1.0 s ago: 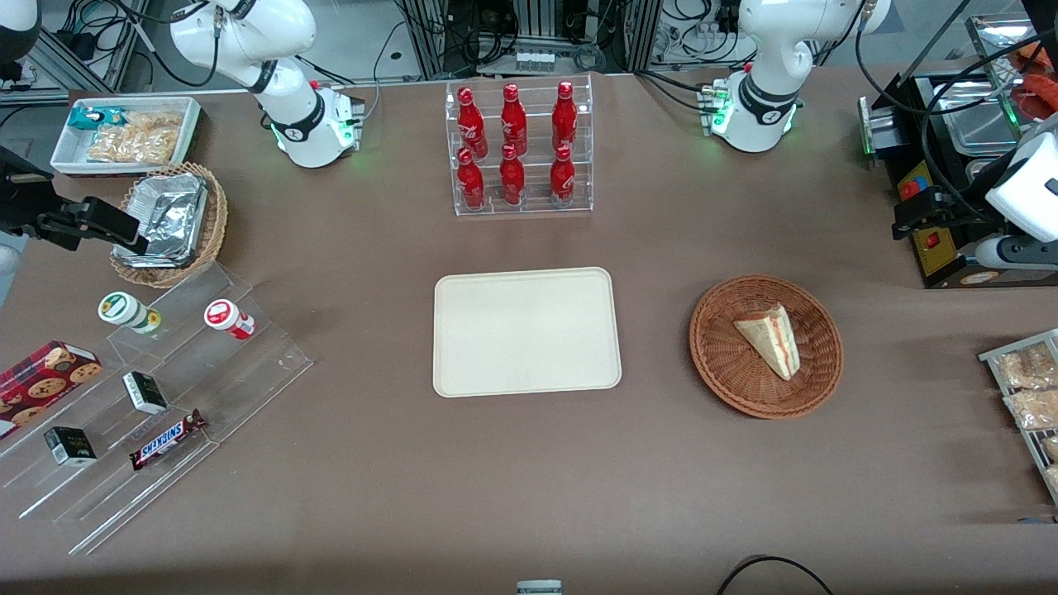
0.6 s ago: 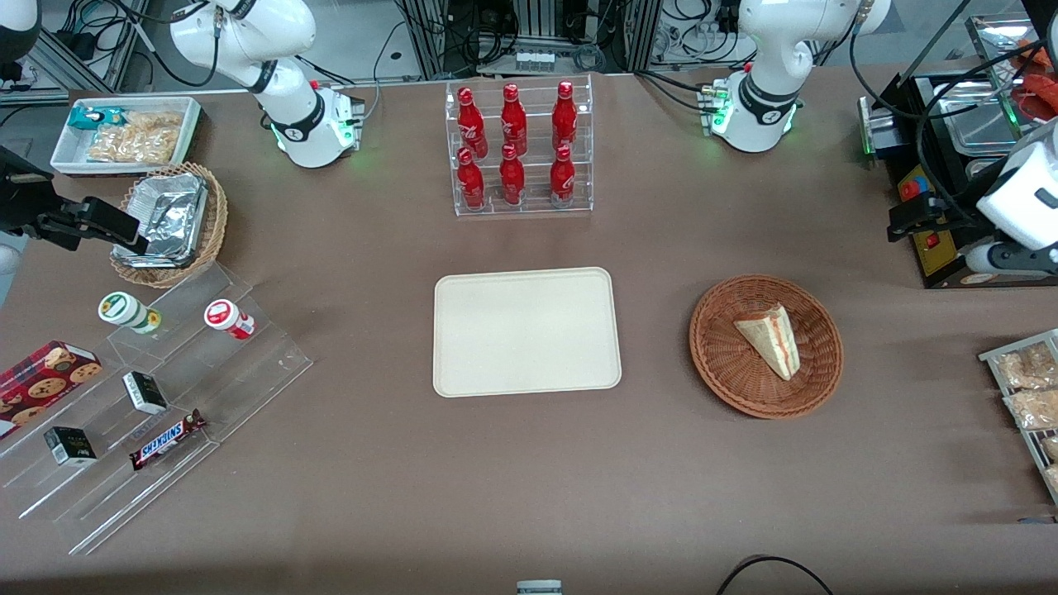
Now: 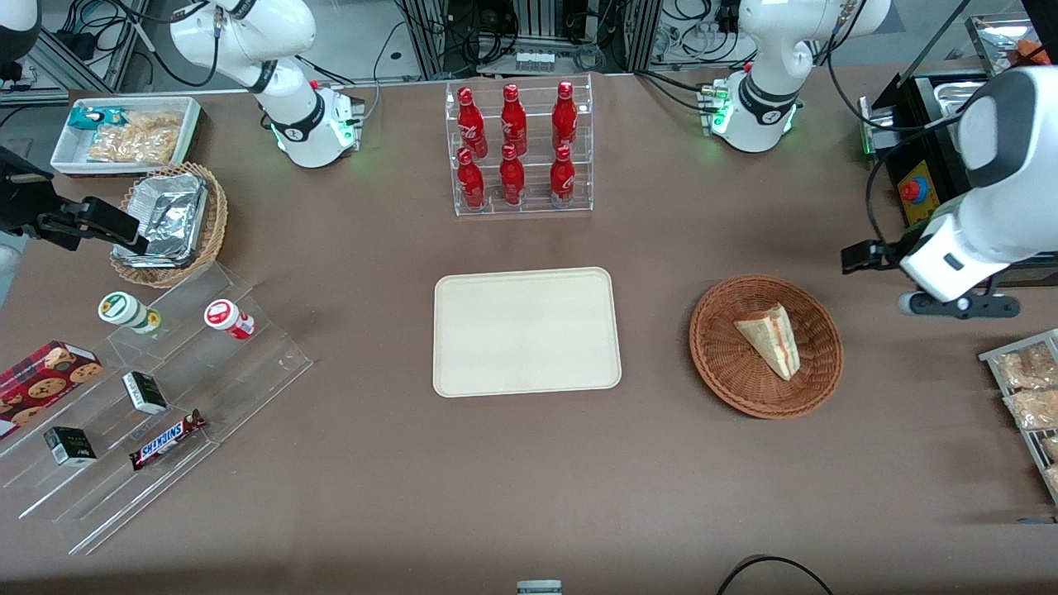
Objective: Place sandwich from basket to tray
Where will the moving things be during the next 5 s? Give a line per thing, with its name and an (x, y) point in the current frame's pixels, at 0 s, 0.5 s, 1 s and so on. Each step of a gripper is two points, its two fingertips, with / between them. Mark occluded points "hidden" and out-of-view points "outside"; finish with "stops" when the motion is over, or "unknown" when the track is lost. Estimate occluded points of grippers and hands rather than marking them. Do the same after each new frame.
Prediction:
wedge sandwich: (770, 339) (770, 339) (770, 339) (770, 339) (770, 339) (770, 338) (770, 337) (710, 323) (621, 314) (553, 315) (537, 323)
gripper: (847, 269)/(905, 270) (806, 298)/(857, 295) (774, 311)/(817, 293) (765, 328)/(799, 300) (761, 334)/(792, 305) (763, 333)/(784, 306) (770, 324)/(775, 318) (706, 302)/(712, 298) (614, 287)/(620, 284) (548, 290)/(554, 288) (525, 298)/(531, 295)

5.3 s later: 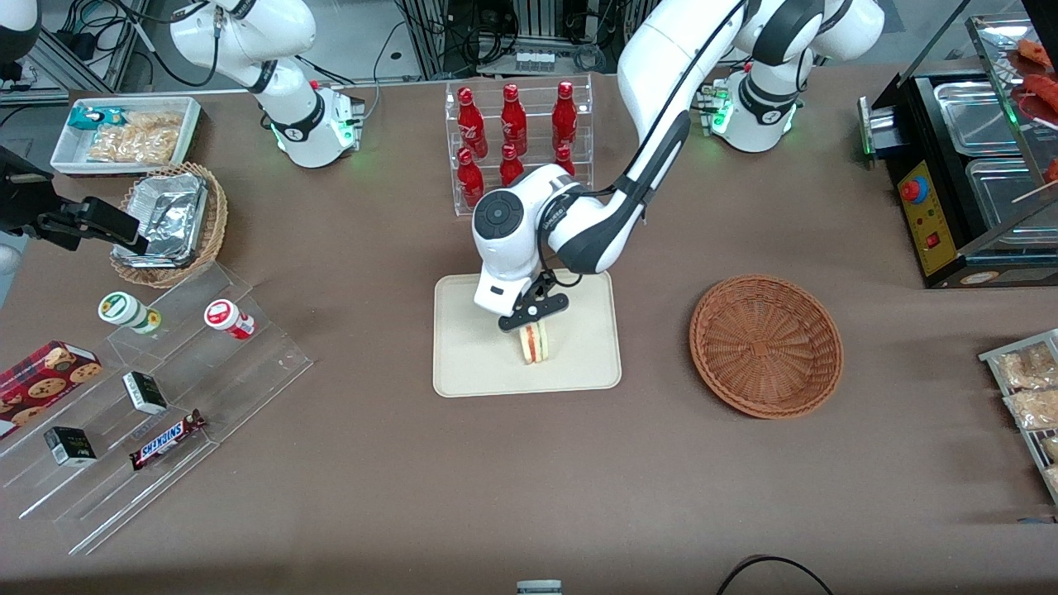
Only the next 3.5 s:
gripper: (524, 307)/(530, 304) (519, 309)/(533, 304) (493, 312)/(536, 295) (543, 317)/(584, 290) (641, 329)/(688, 304) (694, 320)/(745, 299) (779, 270)/(837, 263) (843, 251)/(907, 249)

